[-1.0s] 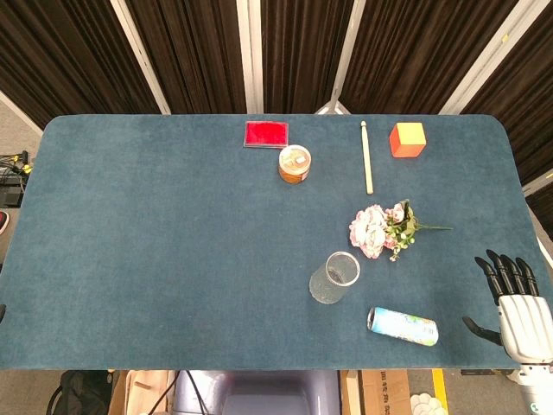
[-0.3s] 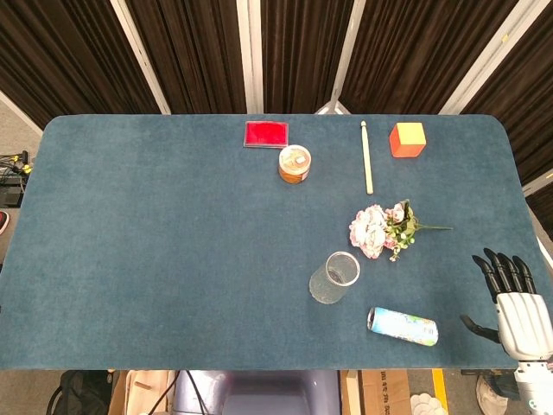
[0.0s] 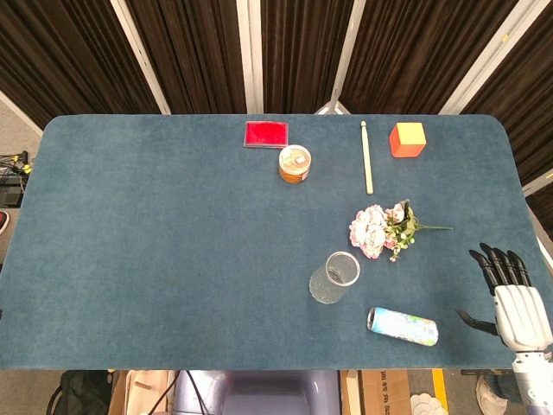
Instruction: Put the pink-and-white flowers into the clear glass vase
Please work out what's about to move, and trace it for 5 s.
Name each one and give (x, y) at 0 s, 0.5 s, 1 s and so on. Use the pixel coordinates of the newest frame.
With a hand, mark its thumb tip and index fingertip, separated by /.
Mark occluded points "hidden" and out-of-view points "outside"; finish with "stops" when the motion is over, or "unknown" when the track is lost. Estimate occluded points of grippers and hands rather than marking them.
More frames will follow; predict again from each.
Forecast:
pink-and-white flower bouquet: (386, 230) (386, 230) (386, 230) (386, 230) (385, 228) (390, 213) (420, 166) (452, 171) (416, 210) (401, 229) (390, 236)
right robot hand: (458, 312)/(470, 252) (432, 281)/(438, 218) (400, 262)/(397, 202) (383, 251)/(378, 199) (381, 242)/(375, 206) (388, 227)/(383, 190) (423, 190)/(423, 165) (445, 195)/(423, 146) (409, 235)/(394, 189) (396, 252)/(373, 210) (388, 260)/(367, 221)

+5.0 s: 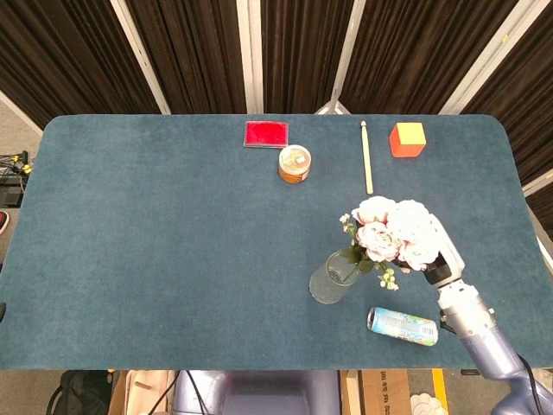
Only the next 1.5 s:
pink-and-white flower bouquet: (389, 237) (351, 268) (338, 267) (335, 266)
right robot hand: (387, 260)/(366, 221) (364, 292)/(344, 224) (413, 278)/(414, 202) (464, 270)/(484, 199)

